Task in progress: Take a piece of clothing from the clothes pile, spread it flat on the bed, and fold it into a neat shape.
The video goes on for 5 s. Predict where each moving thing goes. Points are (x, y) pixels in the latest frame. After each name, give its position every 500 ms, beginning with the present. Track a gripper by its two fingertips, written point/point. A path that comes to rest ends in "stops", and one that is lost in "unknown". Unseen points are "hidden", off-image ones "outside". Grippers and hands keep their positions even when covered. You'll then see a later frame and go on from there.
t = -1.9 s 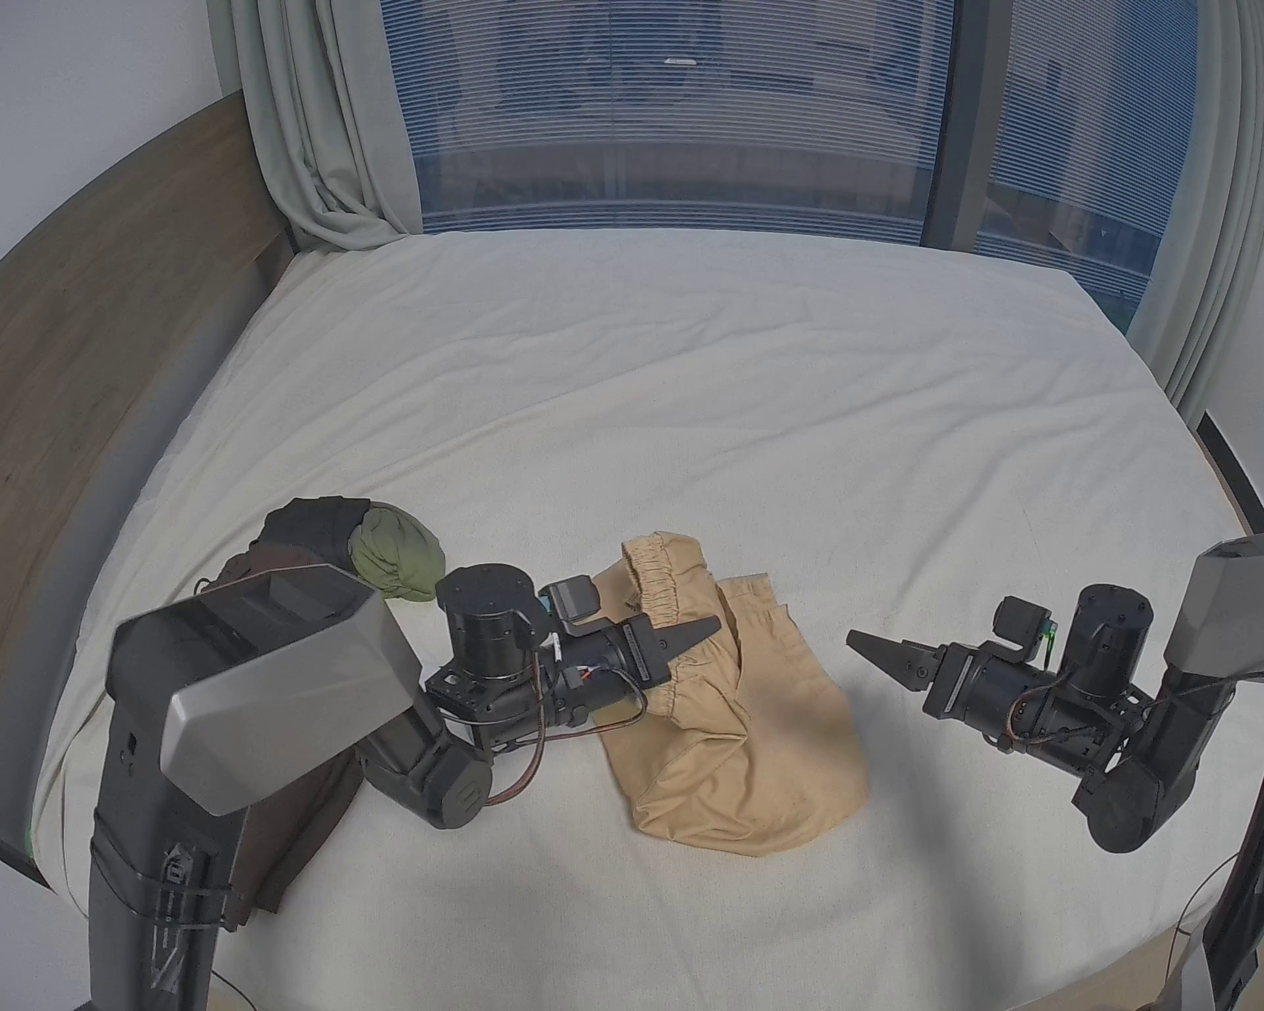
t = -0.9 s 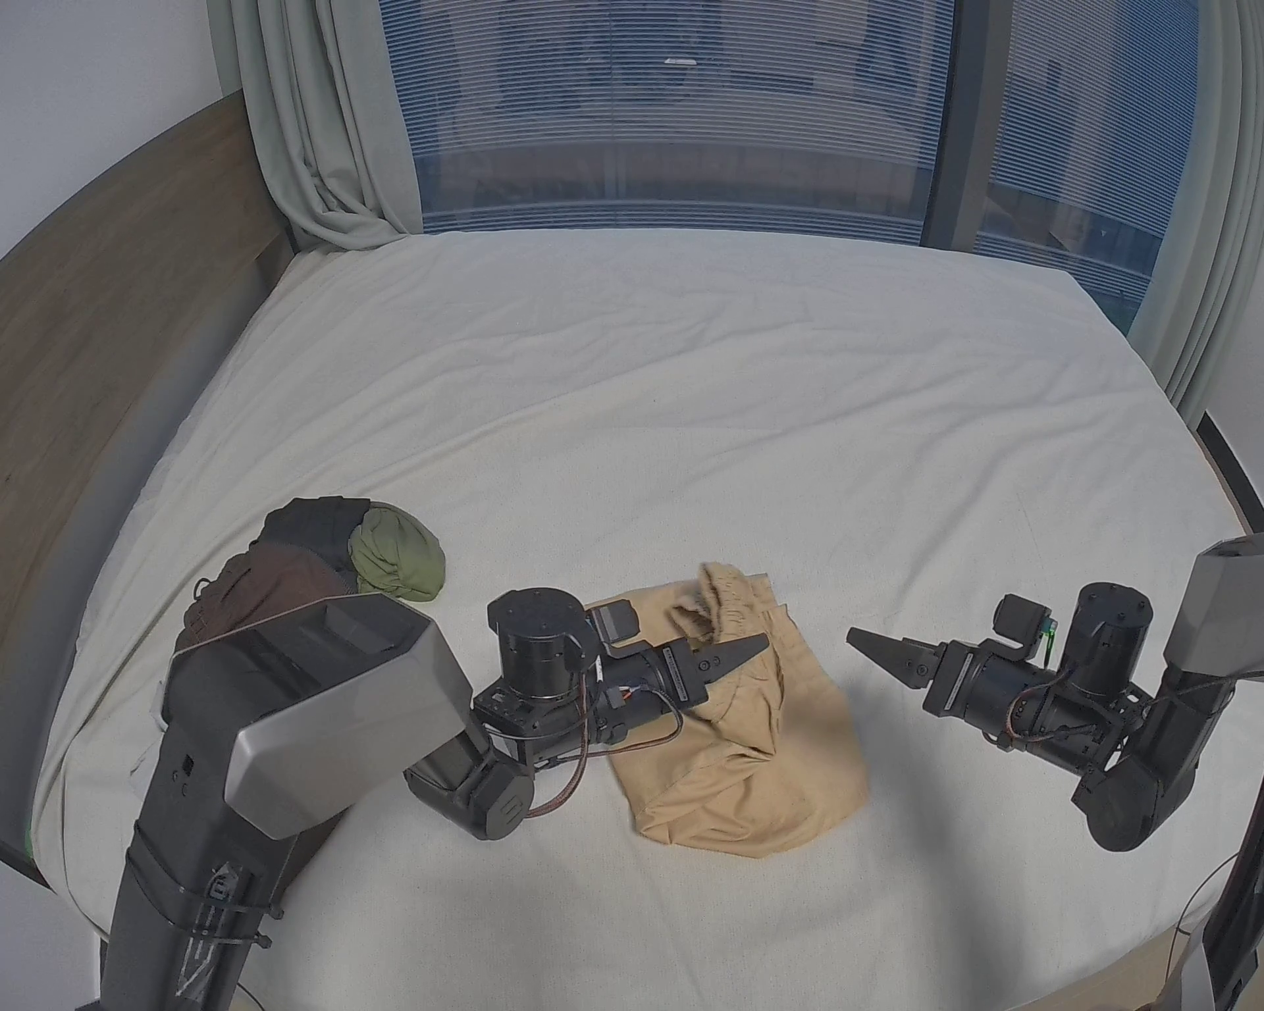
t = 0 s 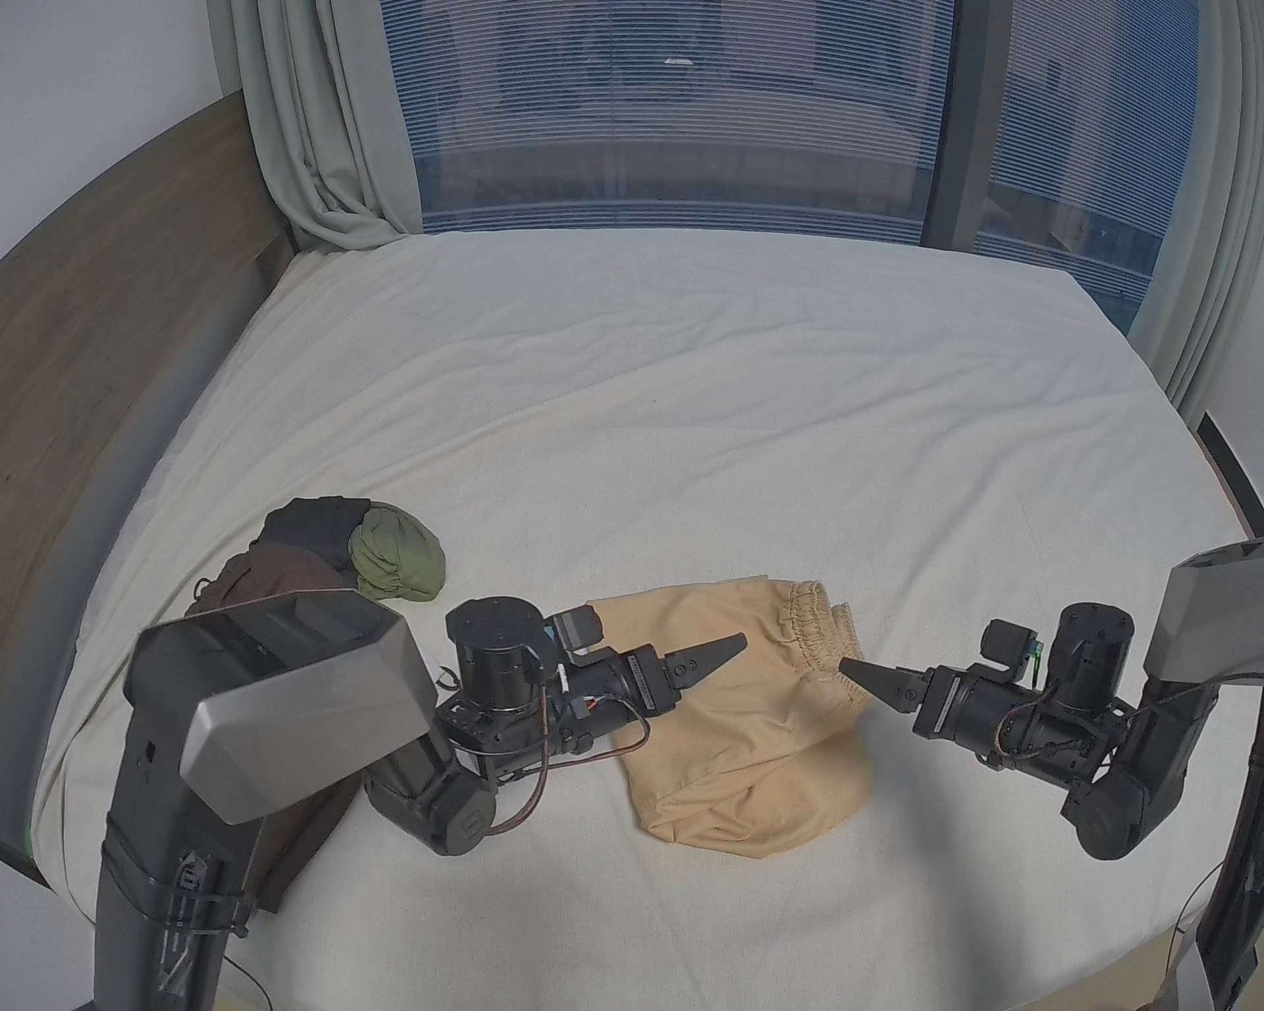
robot's left gripper: (676, 654)/(737, 637) (538, 633)/(586, 619) (470, 632)/(517, 627) (464, 642)/(511, 636) (468, 650)/(515, 645) stops
robot's right gripper: (846, 660)/(899, 669) (834, 699)/(888, 708) (812, 694)/(867, 707) (821, 693)/(831, 696) (828, 699)/(843, 700) (805, 686)/(865, 692) (830, 703)/(834, 704) (830, 734)/(835, 733) (823, 774)/(837, 772) (831, 781)/(895, 776) (826, 786)/(886, 786)

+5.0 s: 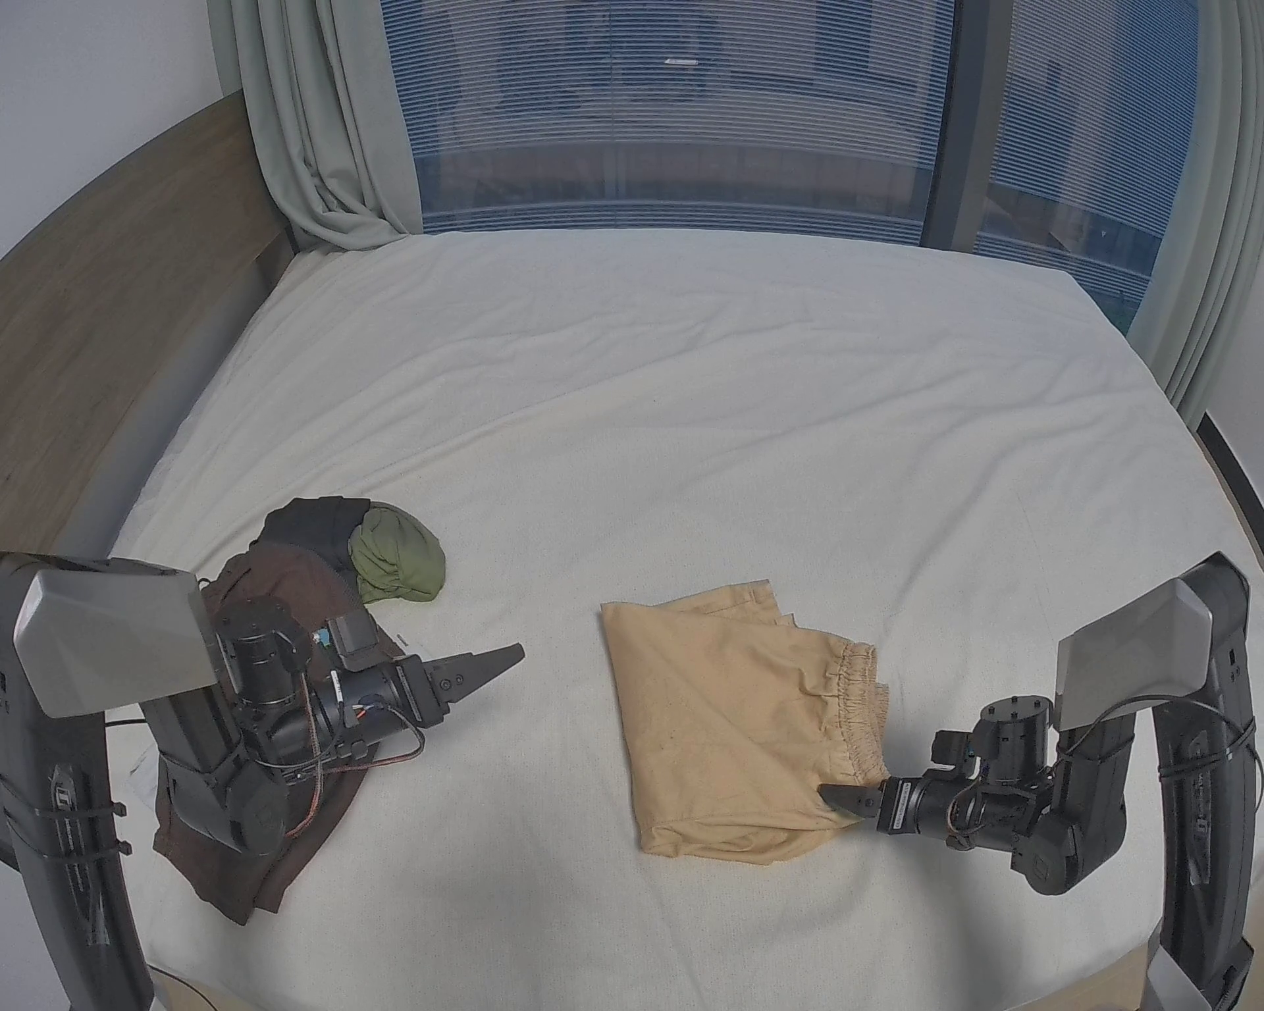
tan shorts: (741, 727) (741, 727) (735, 725) (730, 720) (729, 718) (729, 717) (729, 717) (730, 719) (726, 717) (722, 706) (713, 652)
robot's right gripper: (826, 786)/(886, 786) (805, 759)/(855, 775) (781, 753)/(829, 772) (796, 749)/(806, 753) (763, 658)/(773, 661) (778, 677)/(790, 680) (794, 733)/(847, 735) (811, 741)/(865, 741) (773, 734)/(814, 741) (775, 702)/(784, 705) (761, 606)/(770, 610)

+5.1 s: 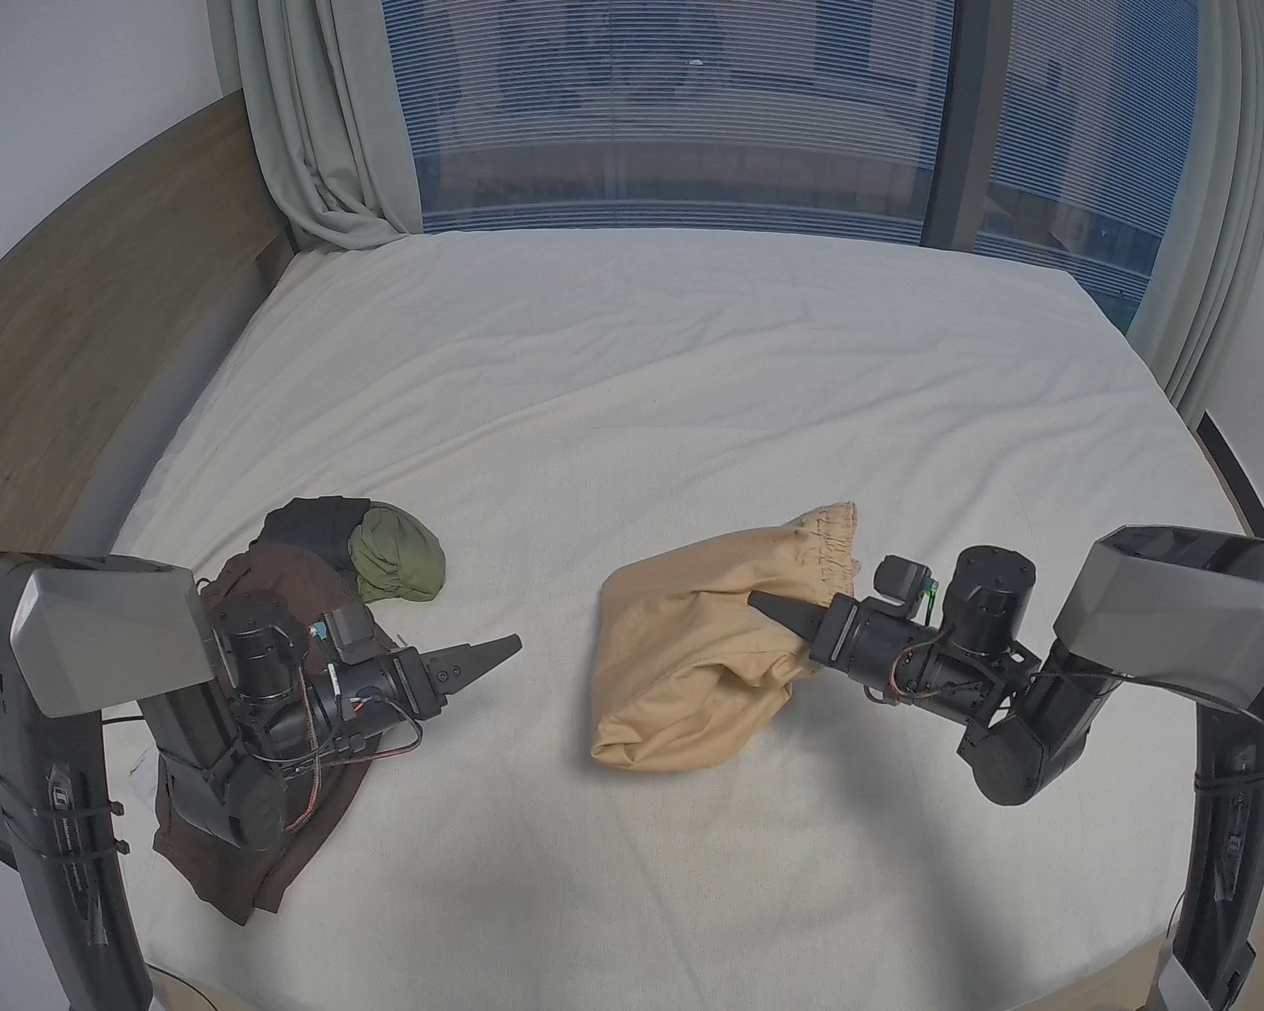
tan shorts: (711, 640) (688, 552) (677, 501) (686, 538) (694, 575) (701, 604) stops
robot's left gripper: (468, 646)/(515, 641) (467, 645)/(514, 640) (467, 645)/(514, 640) (467, 645)/(514, 640) (467, 645)/(514, 640) (466, 640)/(513, 635) (466, 635)/(513, 630) (464, 626)/(506, 623) (449, 572)/(471, 570) (339, 553)/(277, 630) (165, 717)/(85, 870)
robot's right gripper: (754, 588)/(763, 592) (732, 493)/(741, 500) (717, 450)/(726, 457) (733, 564)/(742, 569) (731, 622)/(780, 640) (808, 610)/(863, 626) (756, 567)/(815, 584) (720, 624)/(780, 638) (799, 524)/(863, 543) (1067, 502)/(1116, 501) (1231, 690)/(1256, 637)

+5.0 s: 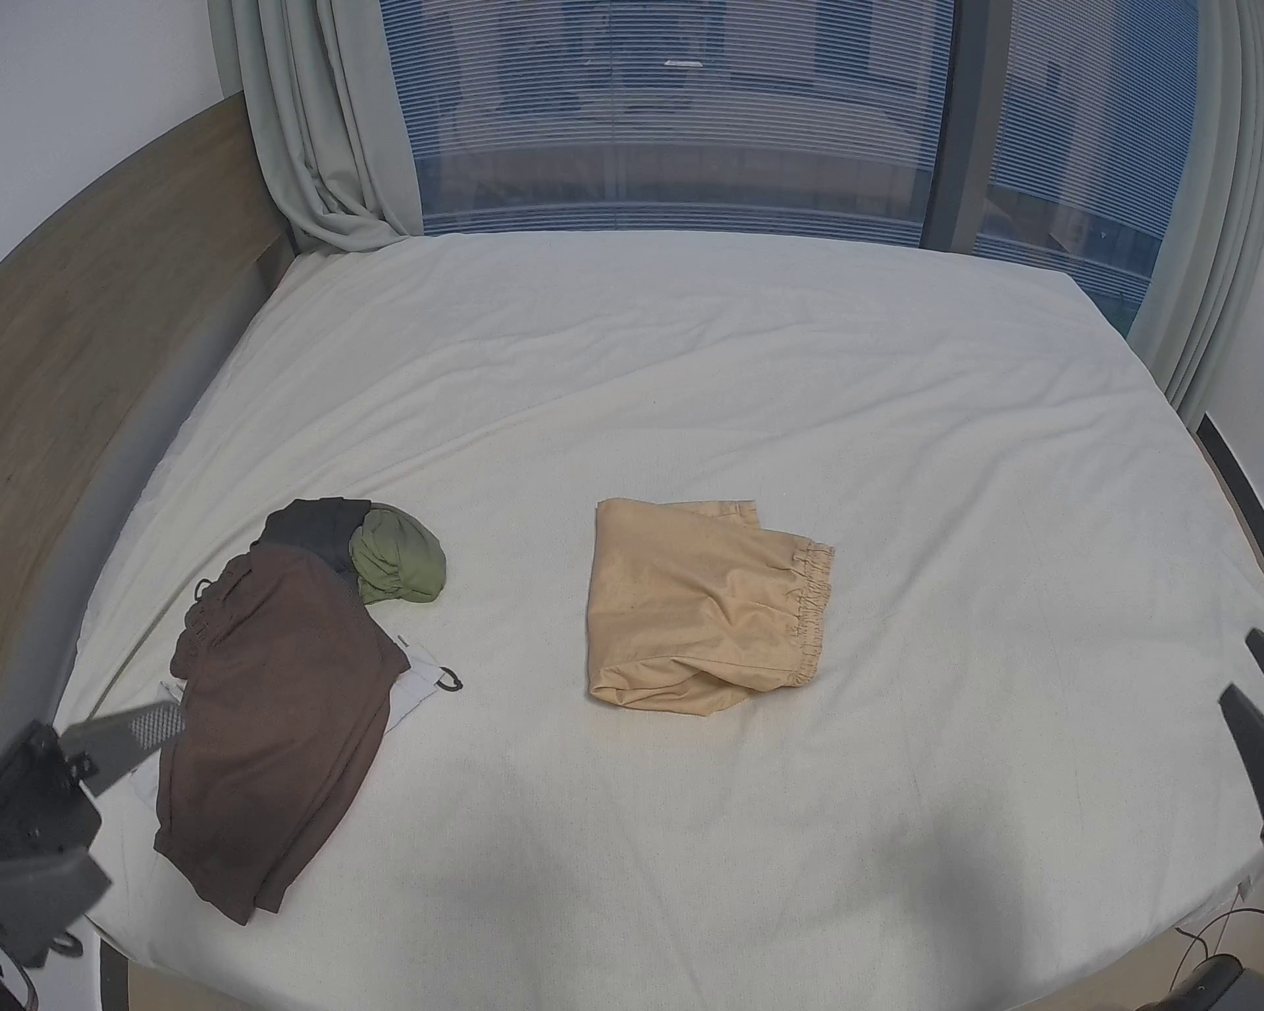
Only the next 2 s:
robot's left gripper: (165, 717)/(85, 870) (133, 861)/outside (109, 853)/(216, 957) (102, 852)/(205, 954) (66, 843)/(158, 907)
robot's right gripper: (1231, 690)/(1256, 637) (1214, 797)/outside (1222, 811)/outside (1218, 817)/outside (1209, 825)/outside

